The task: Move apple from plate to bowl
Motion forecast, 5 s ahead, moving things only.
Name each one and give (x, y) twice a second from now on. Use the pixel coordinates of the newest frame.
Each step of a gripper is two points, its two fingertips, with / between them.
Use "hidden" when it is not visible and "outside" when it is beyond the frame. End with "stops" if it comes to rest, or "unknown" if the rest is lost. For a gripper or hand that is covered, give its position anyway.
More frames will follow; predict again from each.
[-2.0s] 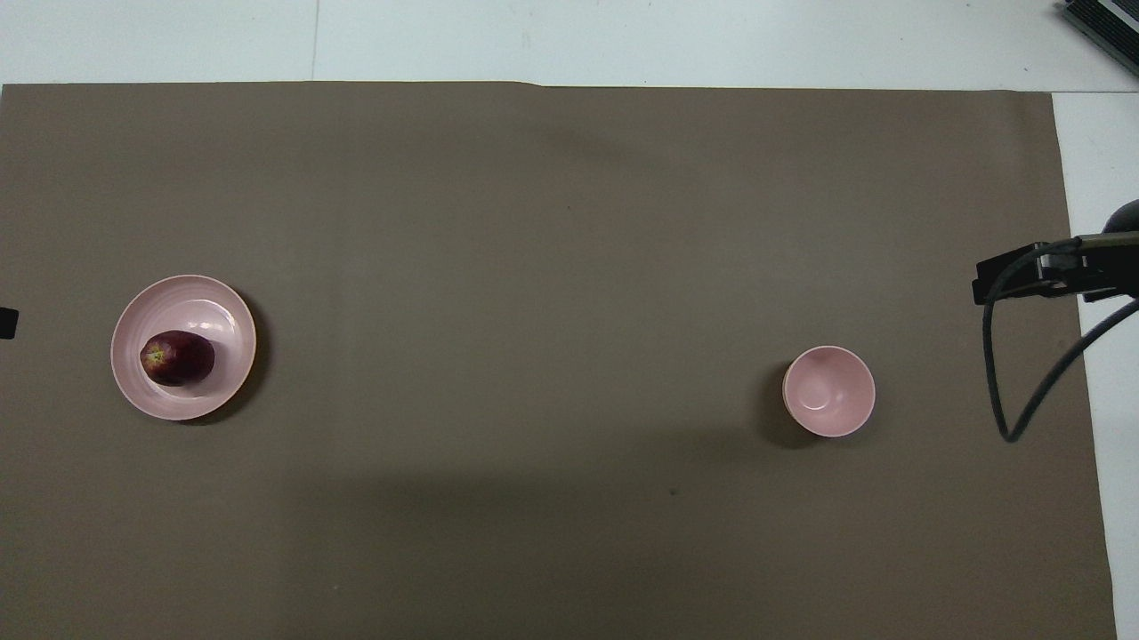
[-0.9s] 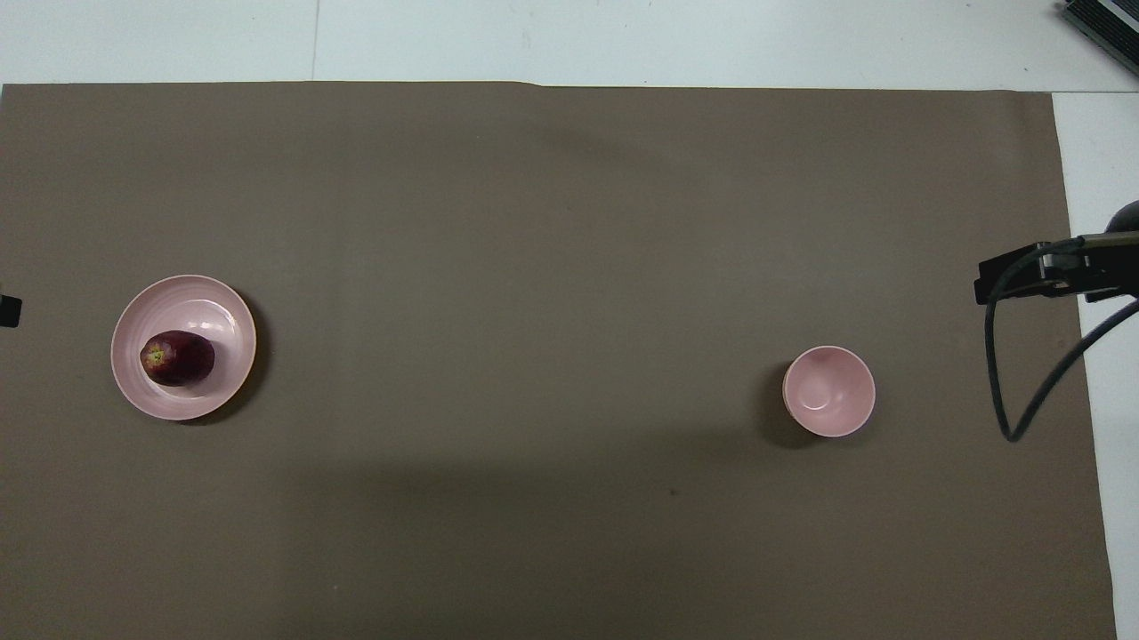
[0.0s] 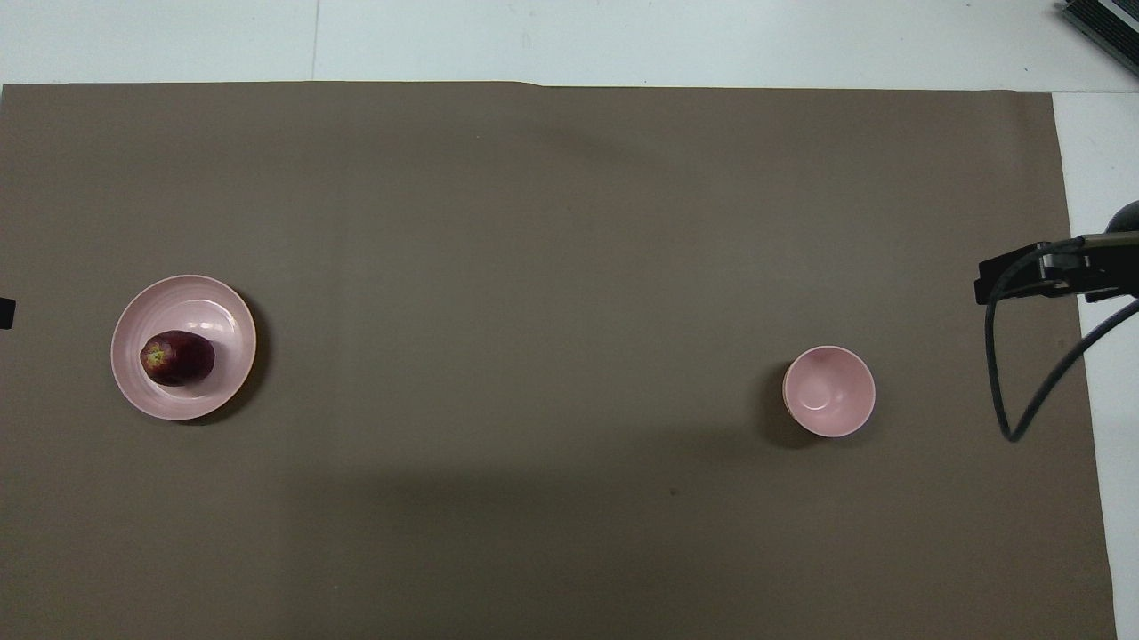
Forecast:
dark red apple: (178, 357) (178, 357) (178, 357) (178, 357) (178, 357) (178, 357) (204, 342) (249, 315) (397, 297) (513, 307) (541, 313)
robot's left gripper: outside (30, 295)/outside (91, 310)/outside (157, 338)/(80, 341) (190, 347)/(120, 349) (182, 347)/(135, 348) (176, 334)/(129, 335) (247, 303)/(202, 305) (400, 281)/(364, 290) (517, 287)/(483, 300) (544, 297)/(510, 310)
robot's right gripper: (1085, 290)/(984, 292) (1085, 290)/(984, 292) (1085, 290)/(984, 292) (1085, 290)/(984, 292) (1085, 290)/(984, 292) (1085, 290)/(984, 292) (1045, 310)/(950, 313) (888, 350)/(805, 327) (737, 363)/(674, 310) (634, 353)/(594, 283) (601, 336)/(571, 264)

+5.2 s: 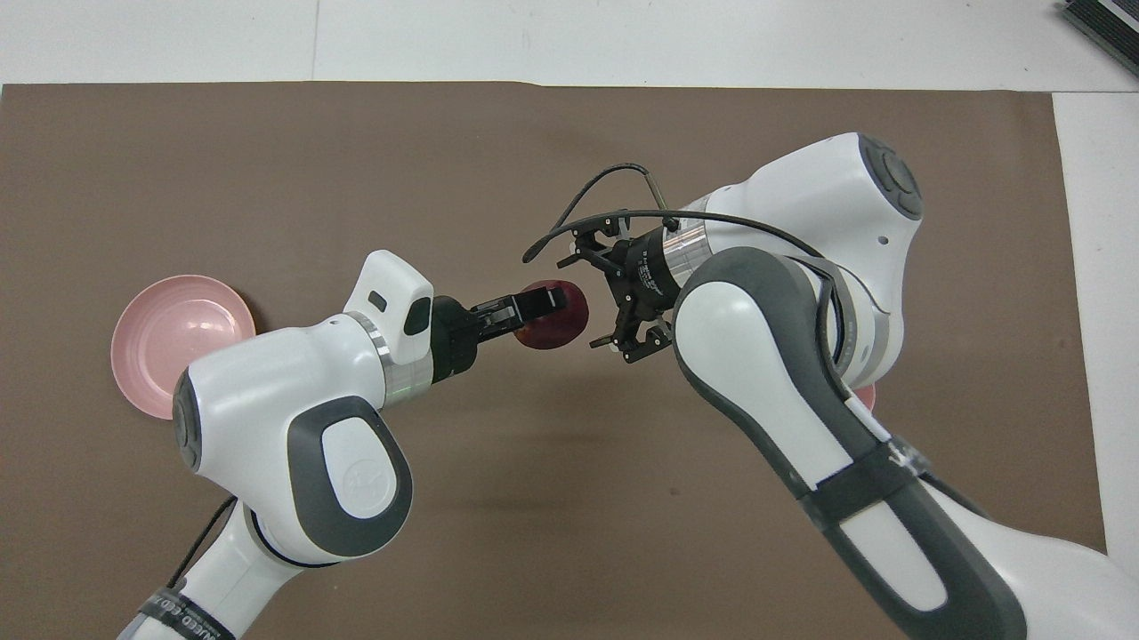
dark red apple: (550, 315) (571, 297) (571, 295) (571, 298) (597, 297) (671, 279) (764, 297) (821, 348) (825, 391) (838, 395) (842, 399)
robot's left gripper: (551, 297)/(517, 310) (574, 277)/(540, 291) (575, 274)/(541, 289) (576, 272)/(536, 289) (568, 261)/(517, 285) (541, 255)/(489, 276) (408, 284)/(343, 279) (258, 263)/(171, 246) (160, 259)/(59, 246) (95, 263)/outside (89, 283)/outside
robot's right gripper: (595, 340)/(565, 268) (588, 327)/(565, 268) (582, 319)/(565, 274) (582, 324)/(564, 279) (595, 328)/(576, 284) (683, 298)/(657, 256) (777, 290)/(739, 264) (835, 340)/(797, 326) (834, 374)/(797, 368) (878, 353)/(812, 345) (950, 295)/(874, 298)

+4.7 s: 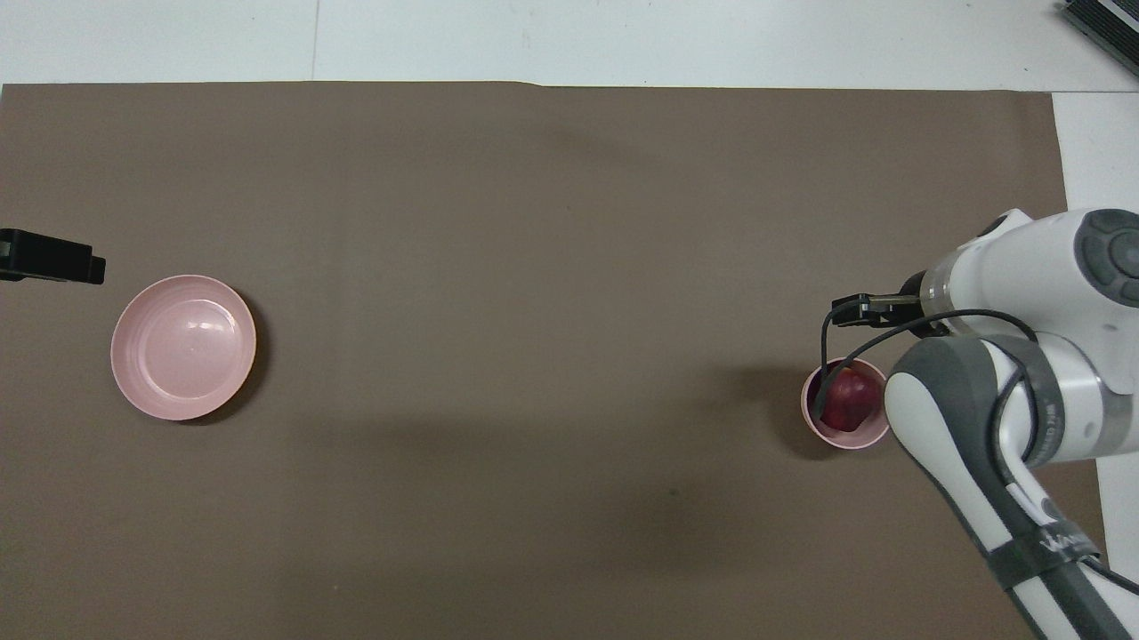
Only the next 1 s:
robot's right gripper: (910, 322)/(839, 320) (994, 278)/(910, 283) (1060, 297)/(964, 299)

